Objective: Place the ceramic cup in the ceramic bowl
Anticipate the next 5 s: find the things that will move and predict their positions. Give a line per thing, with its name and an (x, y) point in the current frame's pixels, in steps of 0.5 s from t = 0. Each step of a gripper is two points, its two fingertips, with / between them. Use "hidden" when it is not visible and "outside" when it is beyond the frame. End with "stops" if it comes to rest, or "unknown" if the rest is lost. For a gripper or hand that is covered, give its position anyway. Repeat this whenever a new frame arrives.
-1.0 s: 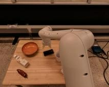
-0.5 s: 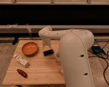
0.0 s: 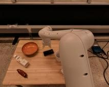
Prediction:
white cup: (59, 56) (59, 56) (59, 56) (59, 56) (59, 56) (59, 56) (59, 56) (59, 56) (59, 55) (56, 49) hidden
robot's right gripper: (42, 49)/(51, 48) (42, 49)/(51, 48) (42, 49)/(51, 48) (43, 48)/(51, 48) (45, 48)/(55, 47) (47, 51)/(57, 51) (49, 53)/(58, 53) (51, 55)/(60, 55) (54, 55)/(57, 55) (52, 49)/(53, 49) (44, 44)/(45, 44)

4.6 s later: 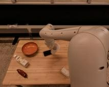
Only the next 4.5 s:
robot's right gripper: (50, 48)/(51, 48) (42, 44)/(43, 43) (31, 43)/(34, 42) (23, 49)/(31, 43) (21, 52)/(30, 44) (21, 50)/(29, 42) (22, 49)/(30, 41) stops

